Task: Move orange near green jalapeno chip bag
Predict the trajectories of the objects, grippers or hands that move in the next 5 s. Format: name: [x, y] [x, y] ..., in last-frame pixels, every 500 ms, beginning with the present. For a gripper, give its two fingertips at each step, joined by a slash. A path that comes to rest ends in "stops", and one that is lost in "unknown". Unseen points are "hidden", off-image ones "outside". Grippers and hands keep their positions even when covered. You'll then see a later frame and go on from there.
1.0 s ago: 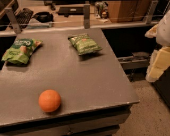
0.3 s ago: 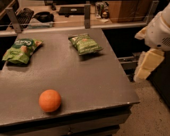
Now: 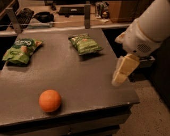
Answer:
orange: [50, 101] [50, 101] [50, 101] [50, 101] [50, 100] [50, 100] [49, 99] [54, 92] [64, 80] [68, 76] [77, 70]
robot gripper: [115, 84]/[116, 41] [84, 95]/[87, 51] [67, 104]/[72, 58] [59, 110]/[64, 63] [53, 113]/[58, 70] [49, 113]/[54, 79] [45, 114]/[50, 88] [49, 106]/[54, 81] [58, 94]/[63, 69] [62, 90]/[67, 66] [72, 83]/[76, 60]

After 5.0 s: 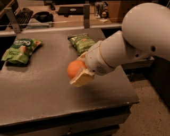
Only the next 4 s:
orange: [77, 70] [92, 63] [99, 60] [100, 56] [102, 52] [101, 53] [100, 55] [94, 58] [88, 62]
robot gripper: [72, 83]/[76, 60] [87, 74]/[91, 54] [93, 69]/[98, 52] [95, 64]/[99, 48] [96, 59]/[100, 45] [96, 63]/[103, 42] [96, 67]/[106, 40] [98, 68]/[109, 38] [107, 65]/[116, 33]

